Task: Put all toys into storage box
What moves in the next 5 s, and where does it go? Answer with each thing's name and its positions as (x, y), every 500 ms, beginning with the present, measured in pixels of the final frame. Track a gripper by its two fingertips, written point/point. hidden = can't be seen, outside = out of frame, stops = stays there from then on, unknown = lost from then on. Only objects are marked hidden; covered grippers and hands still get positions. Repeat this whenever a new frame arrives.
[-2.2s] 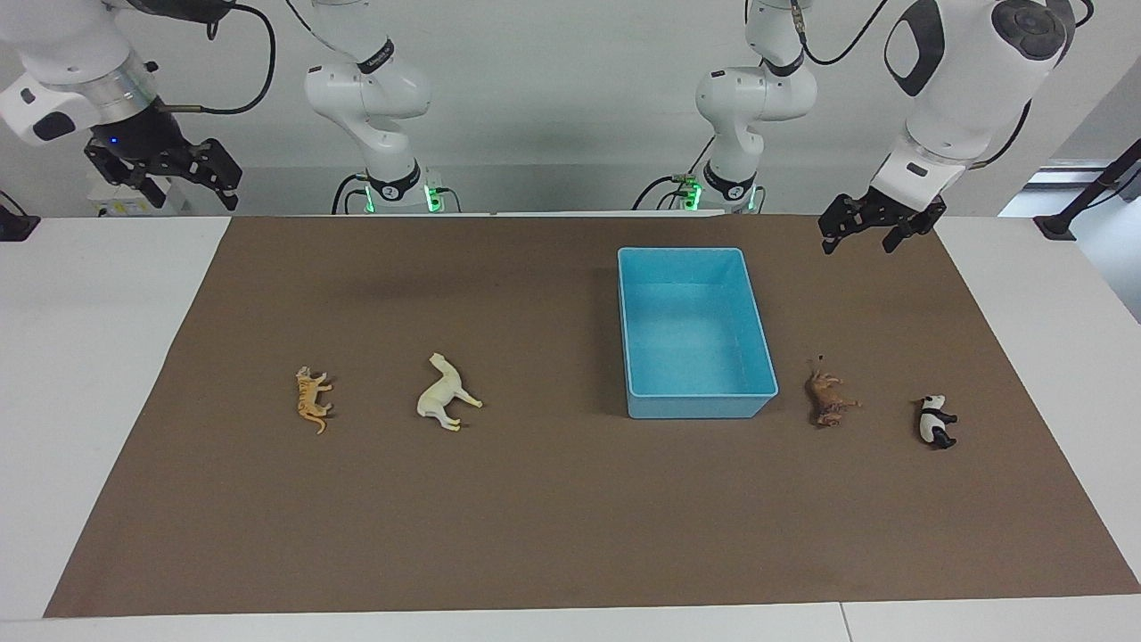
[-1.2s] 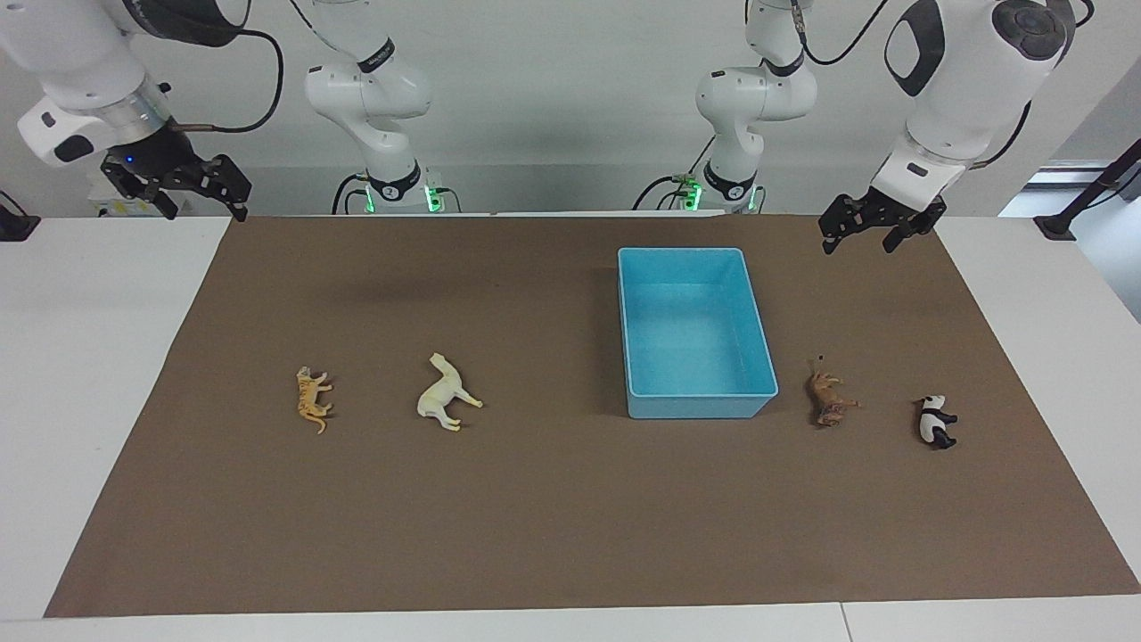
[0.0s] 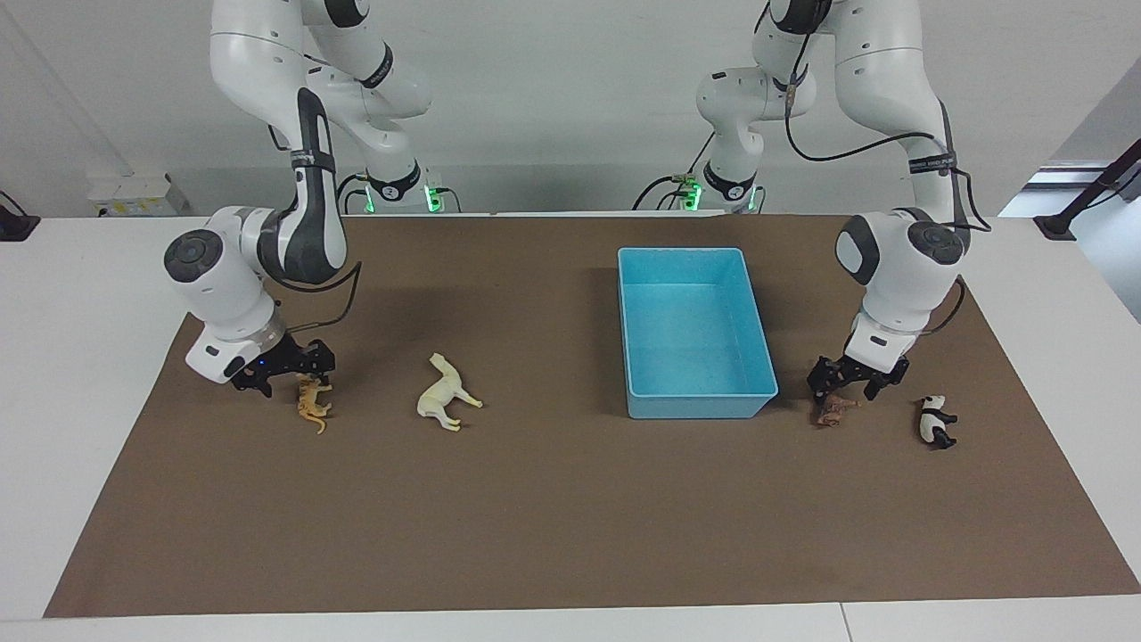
orange toy tiger: (314, 396) (314, 396) (305, 403) (291, 403) (254, 350) (237, 300) (348, 286) (499, 290) (651, 295) (681, 307) (685, 300)
brown toy lion: (827, 398) (827, 398) (833, 405) (858, 391) (768, 339) (681, 351) (663, 357) stops
robot's left gripper: (823, 402)/(869, 397) (819, 409)/(863, 404) (824, 410)/(858, 406) (849, 403)/(887, 398) (761, 337)/(801, 328) (706, 318)/(757, 306) (873, 352)/(927, 344) (936, 400)/(993, 401) (936, 426)/(990, 427) (917, 426)/(969, 428) (921, 431)/(955, 432)
robot's right gripper: (271, 394)/(324, 382) (280, 399)/(331, 388) (294, 397)/(324, 390) (285, 397)/(316, 391) (245, 340)/(282, 334) (223, 282)/(263, 276) (331, 278)/(369, 275) (579, 265)/(614, 266) (664, 288)/(696, 288) (625, 279)/(677, 288) (470, 354)/(522, 379)

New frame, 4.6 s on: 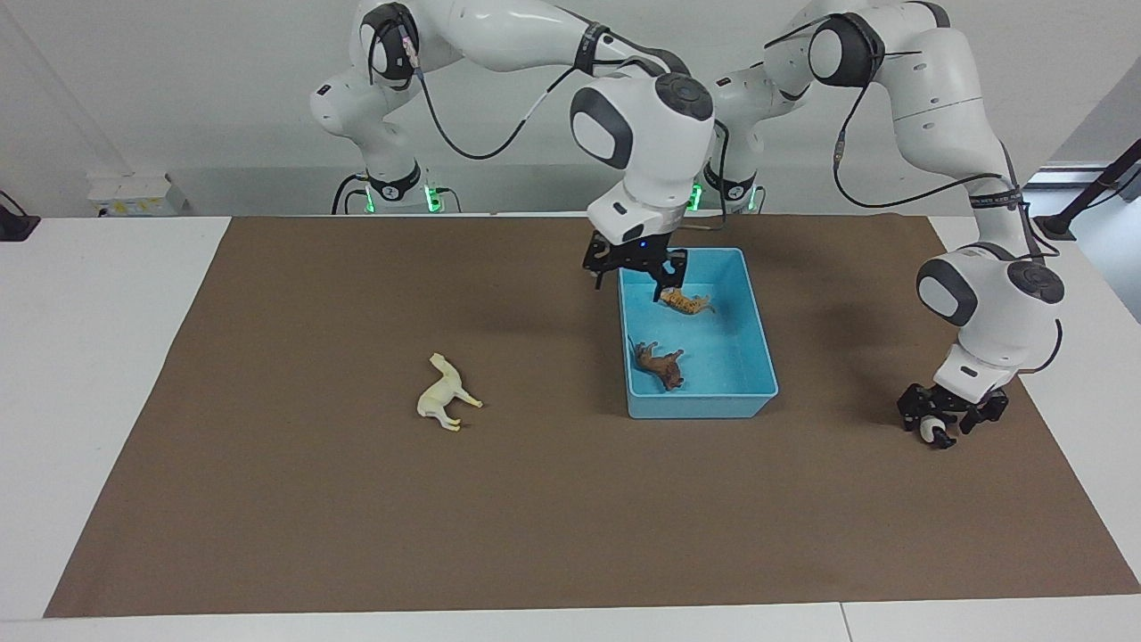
cream toy horse: (444, 392) (444, 392) (444, 392) (444, 392) (444, 393) (444, 392) (498, 354) (653, 299) (682, 343) (678, 355) (678, 355)
black and white toy panda: (934, 421) (939, 421) (946, 411) (869, 369) (735, 351) (696, 364) stops
robot's left gripper: (915, 427)/(966, 428) (924, 431)/(953, 431) (947, 423)/(977, 422) (866, 378)/(896, 371) (725, 342)/(766, 328) (810, 334)/(862, 319) (884, 277)/(940, 269) (854, 269)/(908, 262) (847, 257)/(903, 250) stops
robot's right gripper: (599, 288)/(652, 300) (429, 373)/(477, 402) (410, 386)/(457, 407) (404, 387)/(450, 404) (410, 392)/(455, 407) (425, 402)/(447, 410) (447, 359)/(473, 368) (651, 299)/(679, 302) (674, 304)/(718, 308) (599, 324)/(654, 339) (325, 343)/(389, 350)

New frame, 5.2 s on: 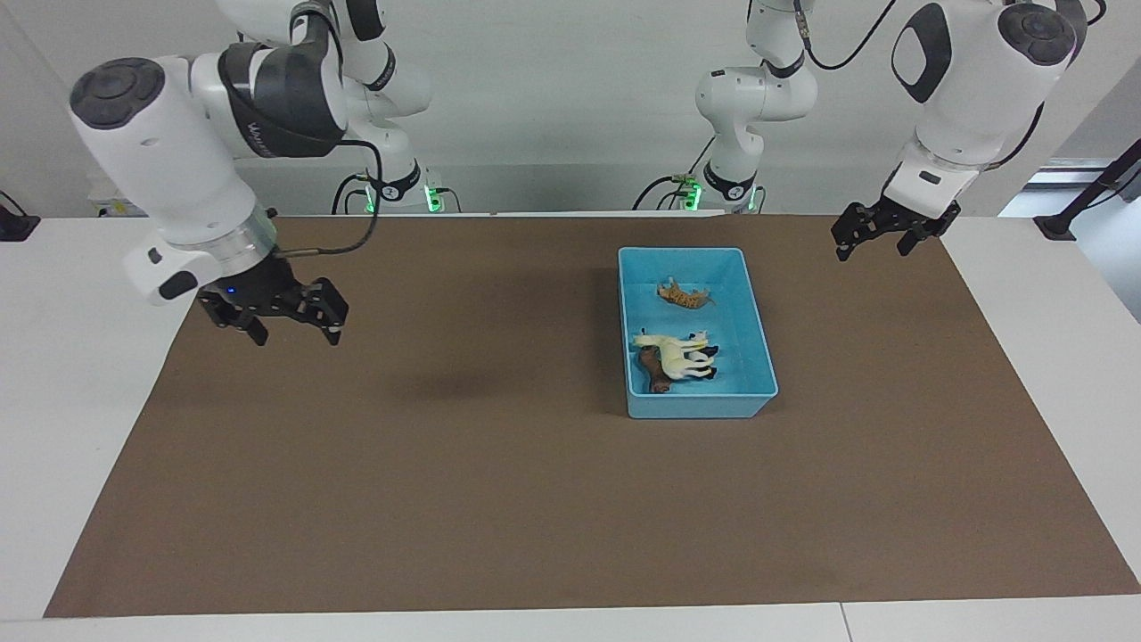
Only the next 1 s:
robot's right gripper: (266, 340)/(333, 340) (167, 269)/(240, 270) (186, 220)/(251, 221)

